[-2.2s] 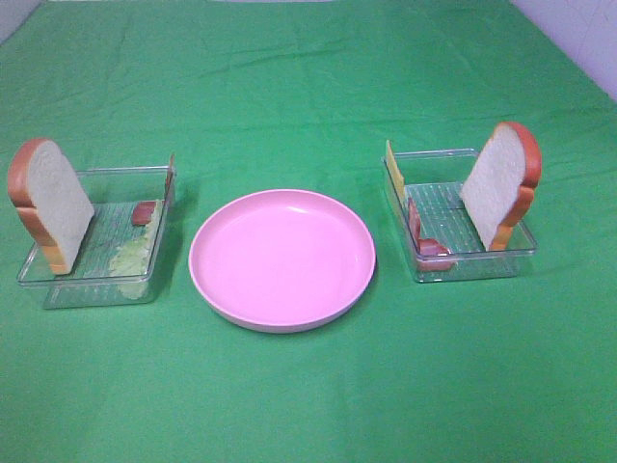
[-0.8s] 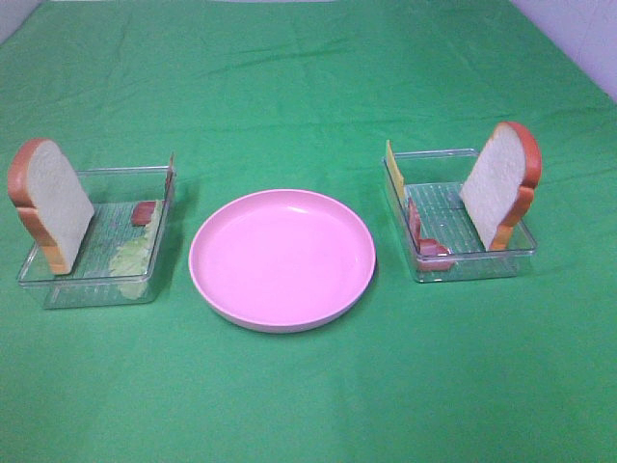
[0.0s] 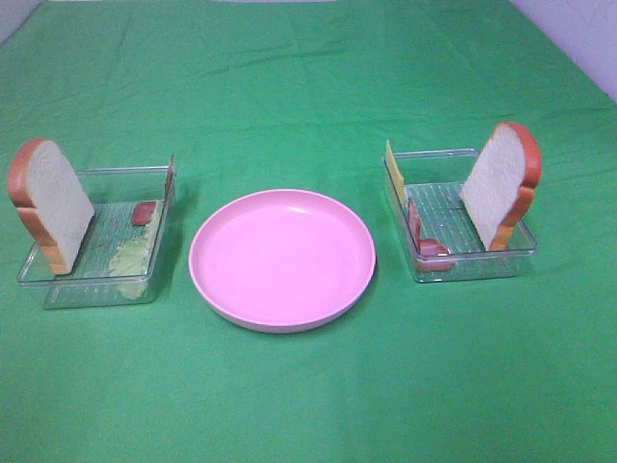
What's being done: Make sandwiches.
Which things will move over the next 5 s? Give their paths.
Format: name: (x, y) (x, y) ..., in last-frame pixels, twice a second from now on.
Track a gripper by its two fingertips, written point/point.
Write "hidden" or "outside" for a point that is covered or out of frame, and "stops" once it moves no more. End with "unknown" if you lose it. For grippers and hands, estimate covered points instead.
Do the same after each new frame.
white bread slice: (50, 205) (50, 205) (50, 205) (50, 205) (51, 205) (51, 191) (48, 135) (158, 133) (259, 143) (295, 207) (302, 229)
left gripper: outside outside outside (0, 177)/(67, 176) (8, 189)/(75, 190) (25, 174)/(53, 175) (14, 114)/(36, 113) (121, 119)/(146, 110) (223, 134)/(249, 119) (269, 196)/(291, 184) (277, 215)/(298, 205)

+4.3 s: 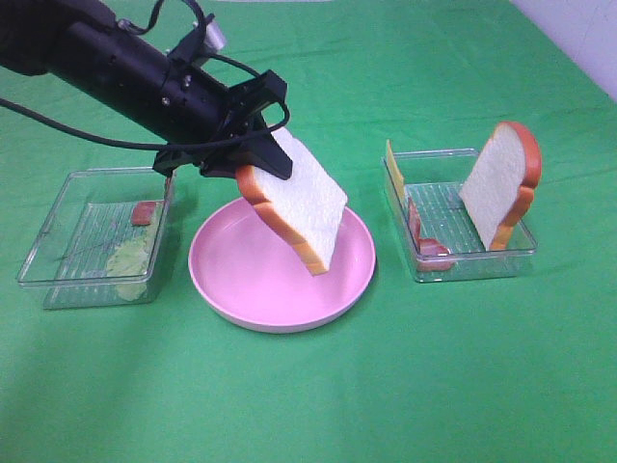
white bread slice: (293, 200) (300, 221) (307, 243) (295, 253) (285, 262) stops
pale green lettuce leaf: (136, 255) (136, 255) (136, 255) (136, 255) (136, 255) (136, 255) (136, 255) (136, 255) (136, 255) (140, 251) (227, 195)
left gripper: (266, 189)/(288, 176) (274, 209)/(295, 198) (282, 229)/(303, 219) (239, 206)/(283, 197) (188, 186)/(254, 180) (91, 186)/(171, 191) (96, 218)/(170, 226) (114, 236)/(173, 243) (135, 238)/(162, 241) (152, 229)/(160, 232) (213, 175)/(219, 176)

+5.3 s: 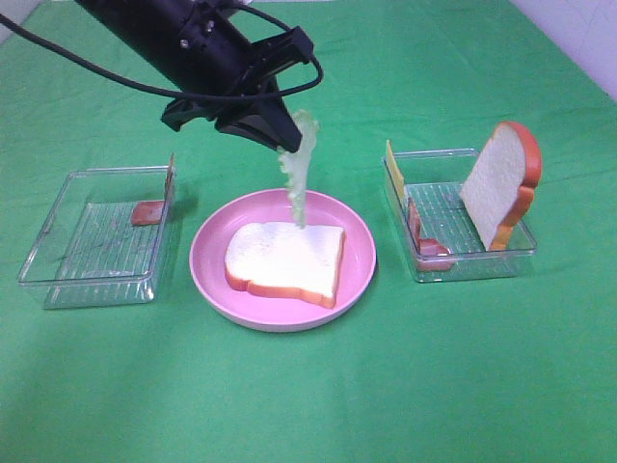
pale green lettuce leaf: (299, 165) (325, 211) (296, 233) (278, 247) (274, 250) stops
left gripper: (289, 151)/(296, 150) (314, 199)/(320, 198) (270, 218)/(277, 219) (236, 223)/(263, 225) (208, 209)/(266, 212) (169, 189)/(228, 192) (130, 169)/(189, 172) (135, 169)/(187, 170) (138, 169)/(184, 170) (138, 172)/(184, 173) (138, 186)/(182, 188)

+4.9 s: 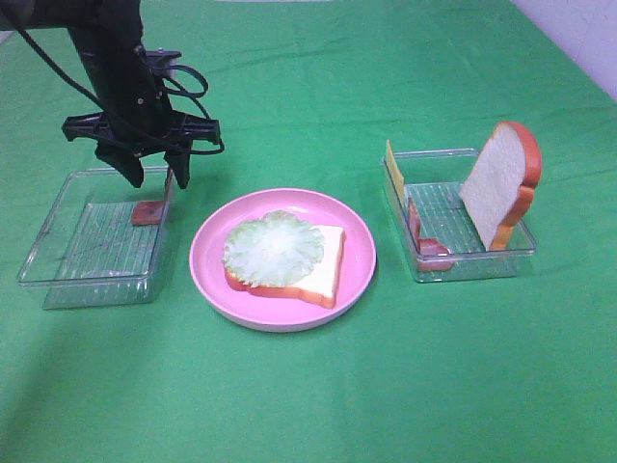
bacon strip: (158, 198) (158, 198) (157, 198) (165, 175) (261, 148) (326, 197) (319, 226) (296, 234) (292, 238) stops
left gripper: (137, 186)/(183, 188) (147, 185)/(176, 186) (157, 185)/(170, 185) (163, 156)/(170, 156) (248, 130)/(254, 127) (304, 176)/(310, 174) (290, 203)/(296, 202) (252, 207)/(275, 211) (207, 170)/(264, 182) (145, 111)/(223, 126) outside

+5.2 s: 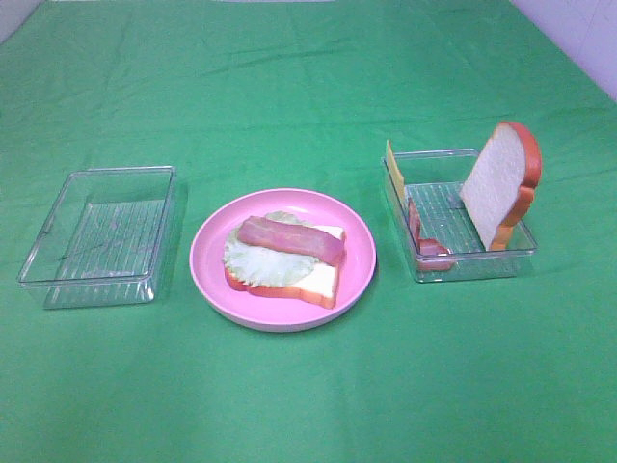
bacon strip: (425, 241) (425, 241) (425, 241) (425, 241) (425, 241) (425, 241) (425, 241) (425, 241) (428, 240) (419, 210) (369, 168)
right gripper: outside outside outside outside outside (475, 164)/(534, 166) (413, 189)/(470, 186) (406, 232)/(447, 229) (414, 223)/(420, 221) (413, 193)/(420, 193) (368, 143)/(376, 144)

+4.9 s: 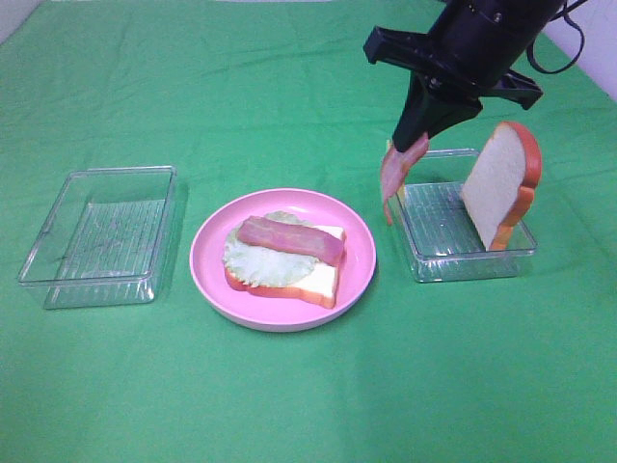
bacon strip: (398, 172) (290, 157) (214, 212) (259, 240) (274, 244) (278, 248) stops
yellow cheese slice: (394, 174) (394, 174) (394, 174) (394, 174) (394, 174) (394, 174) (394, 174) (394, 174) (394, 174) (397, 163) (399, 157)
right gripper: (397, 150)/(405, 149) (288, 127)/(295, 130) (211, 184)/(218, 188) (283, 220)/(292, 220) (278, 220)/(321, 225) (316, 181)/(377, 179) (360, 134)/(415, 131) (372, 154)/(412, 151) (385, 175)/(409, 171) (390, 149)/(403, 147) (393, 133)/(400, 132)

